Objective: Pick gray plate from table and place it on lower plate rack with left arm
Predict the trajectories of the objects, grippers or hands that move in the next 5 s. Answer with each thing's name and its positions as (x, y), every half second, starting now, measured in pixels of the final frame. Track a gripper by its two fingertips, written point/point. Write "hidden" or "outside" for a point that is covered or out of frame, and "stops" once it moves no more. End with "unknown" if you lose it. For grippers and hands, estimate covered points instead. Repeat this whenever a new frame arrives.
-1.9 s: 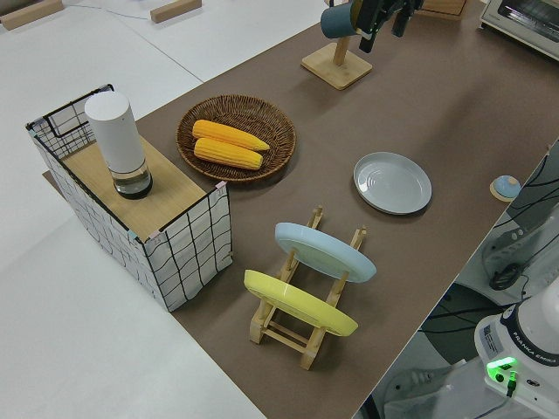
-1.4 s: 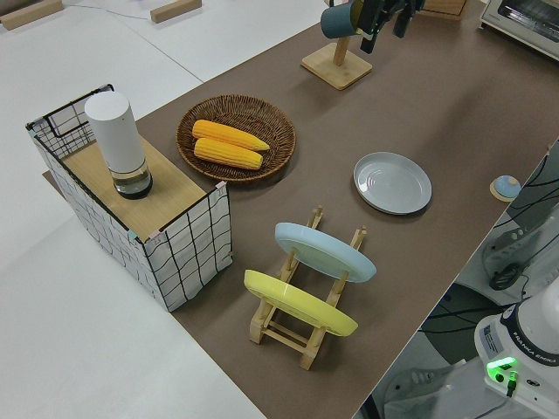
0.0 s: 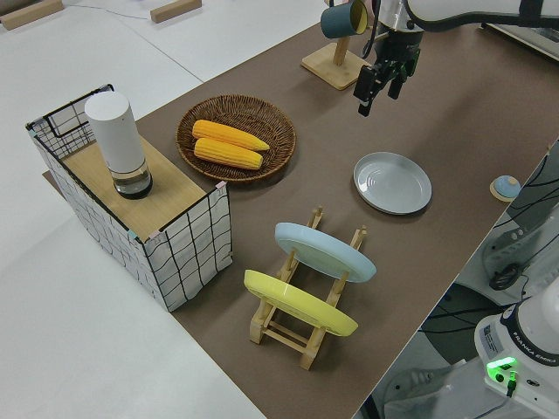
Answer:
black robot gripper: (363, 114)/(393, 97) (363, 136)/(393, 119) (361, 153)/(390, 136) (358, 169)/(387, 153) (354, 185)/(382, 169) (346, 198)/(374, 182) (350, 196)/(368, 185) (355, 193)/(363, 188) (358, 191)/(362, 187) (359, 189)/(363, 185) (362, 185)/(365, 182)

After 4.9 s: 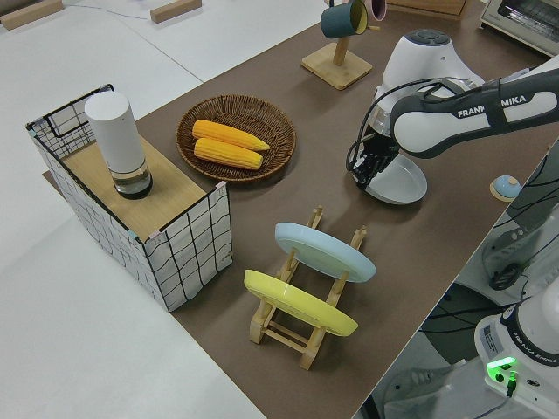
gray plate: (390, 177) (393, 171) (400, 157) (405, 147) (406, 144) (408, 141) (402, 141) (390, 144) (378, 146) (366, 157) (354, 169)
black robot gripper: (361, 187)/(364, 183) (368, 175)/(371, 171) (374, 158)/(377, 153) (381, 141)/(384, 137) (388, 127)/(392, 123) (395, 113)/(400, 109) (394, 109)/(399, 105) (387, 113)/(391, 110) (380, 117)/(384, 114) (369, 130)/(373, 126) (358, 143)/(361, 140)

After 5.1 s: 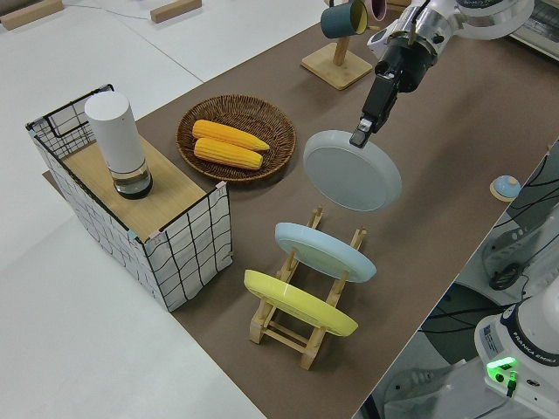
gray plate: (352, 170) (347, 186) (343, 195) (340, 203) (342, 208) (344, 214) stops
black robot gripper: (356, 145)/(360, 141) (353, 163)/(357, 159) (349, 174)/(353, 170) (347, 181)/(350, 176) (347, 182)/(351, 170) (348, 182)/(351, 165) (353, 148)/(359, 133) (359, 112)/(367, 99) (364, 75)/(375, 65) (366, 69)/(382, 55) (369, 63)/(389, 46)

